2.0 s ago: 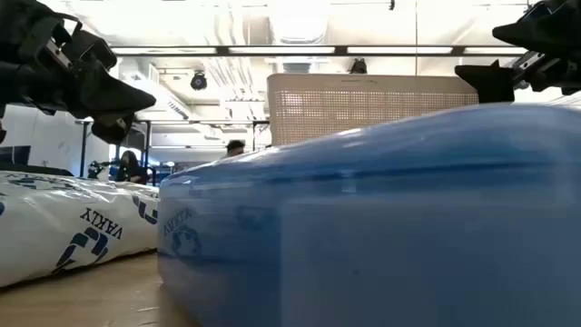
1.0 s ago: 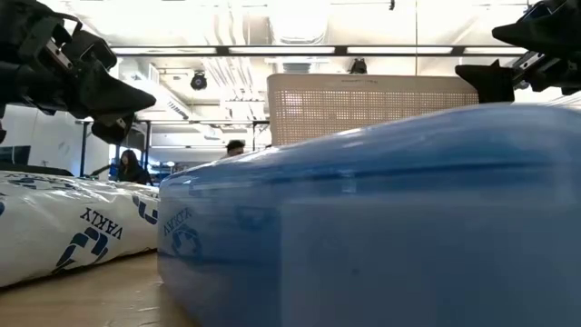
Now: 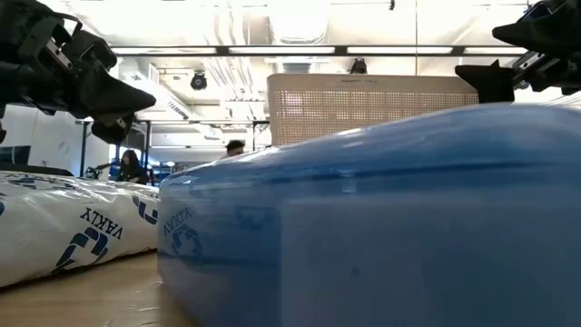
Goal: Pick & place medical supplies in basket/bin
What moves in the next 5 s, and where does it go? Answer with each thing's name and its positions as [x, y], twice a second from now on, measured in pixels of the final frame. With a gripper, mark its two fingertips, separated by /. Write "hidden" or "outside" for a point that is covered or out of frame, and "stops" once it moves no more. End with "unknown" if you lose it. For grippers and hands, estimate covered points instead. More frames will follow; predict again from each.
robot's left gripper: [151, 110]/[151, 110] [151, 110]/[151, 110] [151, 110]/[151, 110] [150, 110]/[150, 110] [151, 110]/[151, 110] [150, 110]/[150, 110] [150, 110]/[150, 110] [151, 110]/[151, 110] [151, 110]/[151, 110] [165, 88]/[165, 88] [170, 47]/[170, 47]
robot's right gripper: [490, 35]/[455, 70] [490, 36]/[455, 70] [490, 36]/[455, 70] [490, 35]/[455, 70] [490, 36]/[455, 70] [490, 36]/[455, 70] [490, 36]/[455, 70] [490, 36]/[455, 70] [486, 39]/[453, 67] outside/[462, 10] outside/[464, 4]

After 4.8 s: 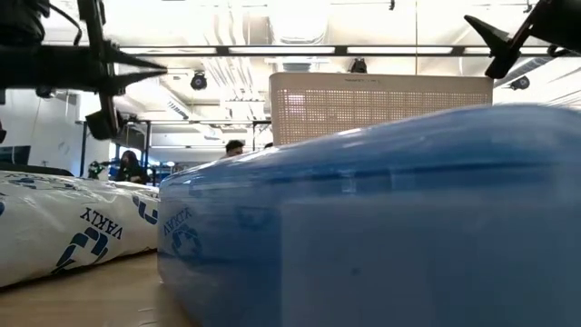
small white roll: hidden hidden hidden hidden hidden hidden hidden hidden [330, 37] [350, 59] hidden
robot's left gripper: [168, 75]/[168, 75] [169, 25]/[169, 25] [167, 10]/[167, 10] [163, 38]/[163, 38] [140, 38]/[140, 38] [122, 82]/[122, 82] [127, 78]/[127, 78] stops
robot's right gripper: outside/[462, 14] outside [436, 19]/[446, 66] [502, 77]/[511, 116] [481, 139]/[459, 157] [398, 200]/[401, 204] [398, 208]/[397, 204] [395, 235]/[399, 233] [332, 86]/[334, 88] [348, 56]/[355, 59] [356, 69]/[374, 77]

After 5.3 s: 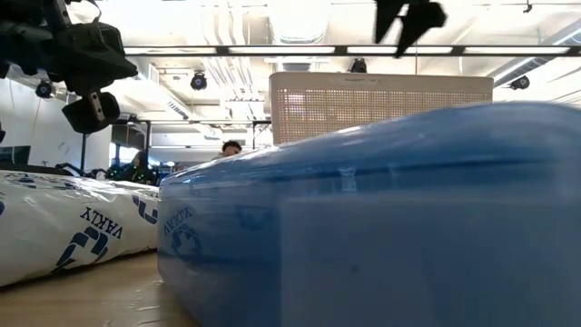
red bandage roll: hidden hidden hidden hidden hidden hidden hidden hidden [127, 129] [264, 29] [333, 66]
robot's left gripper: [134, 82]/[134, 82] [138, 84]/[138, 84] [123, 144]/[123, 144] [99, 129]/[99, 129] [76, 145]/[76, 143] [57, 153]/[73, 143] [41, 187]/[63, 185] [52, 224]/[64, 229] [159, 112]/[163, 109] [278, 41]/[280, 37] [321, 92]/[327, 87]
robot's right gripper: [380, 44]/[398, 57] [433, 30]/[456, 46] [428, 32]/[452, 46] [428, 33]/[451, 47] [433, 50]/[453, 59] [441, 61]/[451, 67] [459, 89]/[460, 89] [467, 80]/[472, 85] [454, 76]/[463, 82] [441, 65]/[454, 75] [449, 39]/[465, 54]

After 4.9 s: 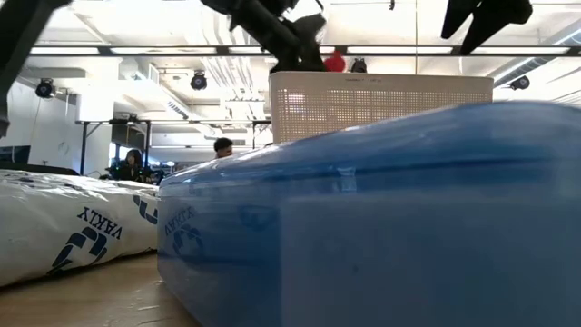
orange pill bottle with white cap: hidden hidden hidden hidden hidden hidden hidden [238, 7] [341, 66] hidden hidden
robot's left gripper: [321, 84]/[325, 80] [293, 73]/[302, 62] [169, 59]/[155, 31] [117, 127]/[81, 109] [140, 184]/[91, 187] [142, 213]/[90, 217] [133, 206]/[112, 209] [236, 25]/[237, 20] [320, 81]/[324, 76] [321, 66]/[328, 57] [272, 14]/outside
robot's right gripper: [446, 39]/[462, 55] [450, 39]/[464, 54] [446, 43]/[455, 56] [444, 44]/[453, 57] [447, 42]/[458, 57] [447, 42]/[458, 57] [447, 43]/[458, 57] [443, 44]/[454, 57] [450, 25]/[461, 44] [487, 18]/[498, 39] [525, 48]/[523, 69]

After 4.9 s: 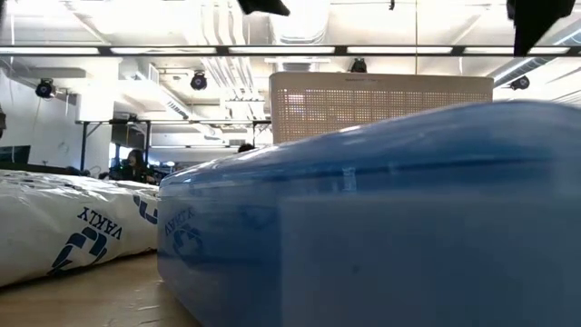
pink bandage roll: hidden hidden hidden hidden [402, 86] [351, 4] hidden hidden hidden hidden hidden
robot's left gripper: [286, 14]/outside [208, 27]/outside [188, 13]/outside [186, 19]/outside [186, 19]/outside [186, 20]/outside [185, 20]/outside [179, 69]/[176, 46] [205, 130]/[202, 106] [246, 161]/[258, 149] [258, 180]/[275, 170]
robot's right gripper: [522, 29]/[521, 55] [540, 83]/[569, 108] [546, 189]/outside [493, 203]/[518, 206] [431, 88]/[436, 91] [379, 15]/[379, 15] [386, 34]/[395, 37] [398, 80]/[416, 85] [358, 101]/[383, 109] [455, 92]/[483, 91] [560, 96]/outside

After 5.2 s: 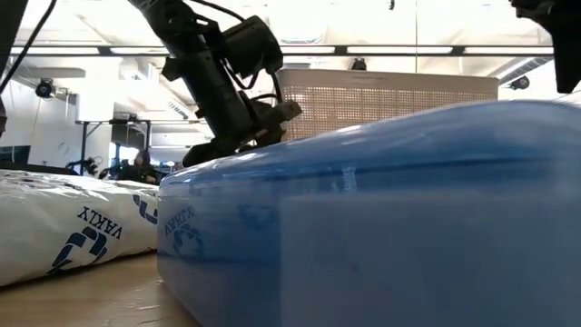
robot's left gripper: [259, 190]/[277, 182] [253, 192]/[261, 189] [235, 17]/[236, 16] [309, 55]/[311, 53] [301, 37]/[312, 31] [181, 60]/[183, 32] [33, 80]/[25, 40] outside outside outside outside
robot's right gripper: [568, 93]/outside [567, 101]/outside [554, 98]/outside [534, 82]/[563, 88] [509, 68]/[535, 76] [501, 67]/[515, 78] [446, 100]/[456, 120] [343, 144]/[364, 162] [265, 176]/[313, 192] [282, 218]/[313, 220] [267, 54]/[281, 67]

